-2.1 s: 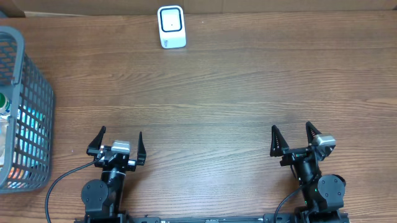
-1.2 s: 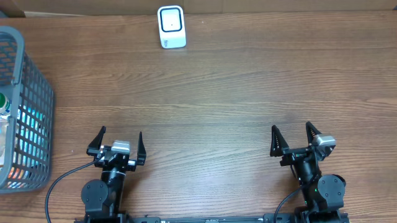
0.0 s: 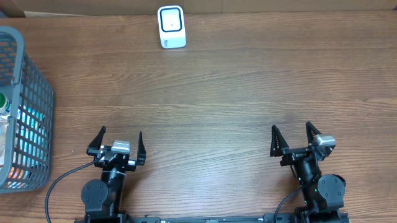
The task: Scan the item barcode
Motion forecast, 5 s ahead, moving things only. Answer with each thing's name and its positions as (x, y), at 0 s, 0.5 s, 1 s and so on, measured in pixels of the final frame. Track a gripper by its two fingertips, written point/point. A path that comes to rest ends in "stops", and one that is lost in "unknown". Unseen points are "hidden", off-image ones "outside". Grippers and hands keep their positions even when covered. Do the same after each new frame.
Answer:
robot's left gripper: (105, 128)/(139, 133) (104, 127)/(139, 133) (105, 127)/(140, 132) (104, 108)/(141, 117) (111, 81)/(144, 87) (121, 82)/(150, 82) (104, 62)/(135, 56) outside/(18, 33) outside outside/(5, 109) (8, 125)/(18, 111)

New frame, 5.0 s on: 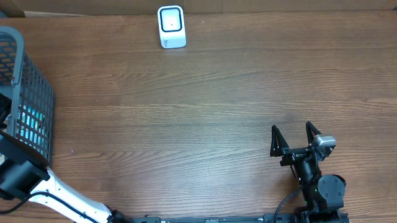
small teal tissue pack: (30, 118) (30, 118) (28, 116) (24, 113) hidden (157, 86) (186, 107) (213, 108) (225, 108) stops
robot's left gripper: (8, 126)/(18, 111) (22, 130)/(33, 115) (28, 121)/(28, 120) outside (34, 58)/(35, 57) (152, 87)/(152, 87) (180, 104)/(180, 104) (209, 101)/(209, 101) (221, 107)/(224, 107) (208, 109)/(222, 106) (133, 51)/(154, 45)

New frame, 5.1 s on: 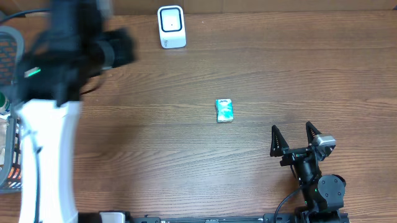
orange tissue pack: (18, 174) (18, 174) (18, 174) hidden hidden hidden hidden hidden (148, 74) (168, 89) (187, 105)
robot's left gripper: (104, 50)/(126, 43) outside outside (6, 171)/(15, 154) (11, 177)/(20, 161) (18, 170)/(19, 169) outside (88, 44)/(89, 43) (172, 77)/(173, 77) (198, 98)/(198, 98) (196, 101)/(207, 102)

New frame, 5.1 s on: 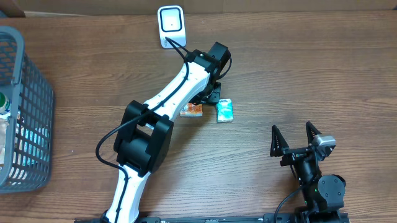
large teal wipes packet: (31, 144) hidden hidden hidden hidden (31, 144) (31, 144) (31, 144) (32, 145) (28, 137) (18, 114)
robot's left gripper: (196, 100)/(209, 101) (192, 67)/(215, 69) (66, 59)/(94, 46) outside outside (6, 162)/(18, 136) (22, 165)/(34, 142) (15, 159)/(30, 137) (20, 158)/(33, 139) (31, 142)/(32, 142) (22, 141)/(22, 141)

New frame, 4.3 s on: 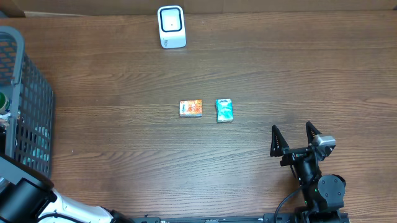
large teal wipes packet: (32, 146) (22, 123) (11, 100) (1, 77) (62, 60) (142, 93) (169, 109) (171, 111) stops
robot's left gripper: (27, 152)/(36, 139) (31, 144)/(31, 144) outside outside (69, 54)/(69, 54) (145, 90)/(145, 90) (163, 106)/(163, 106) (159, 108)/(171, 98) (116, 66)/(145, 54) outside outside

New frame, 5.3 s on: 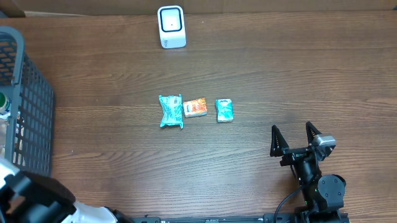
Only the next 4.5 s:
white jar with green lid: (3, 103) (3, 103) (3, 103) (3, 103) (3, 103) hidden hidden (99, 65) (134, 90) (148, 101)
robot's left gripper: outside outside outside/(3, 90) outside/(7, 94) outside/(5, 95) outside outside (67, 64)/(91, 54) (126, 88)/(146, 83) (136, 94)/(154, 90)

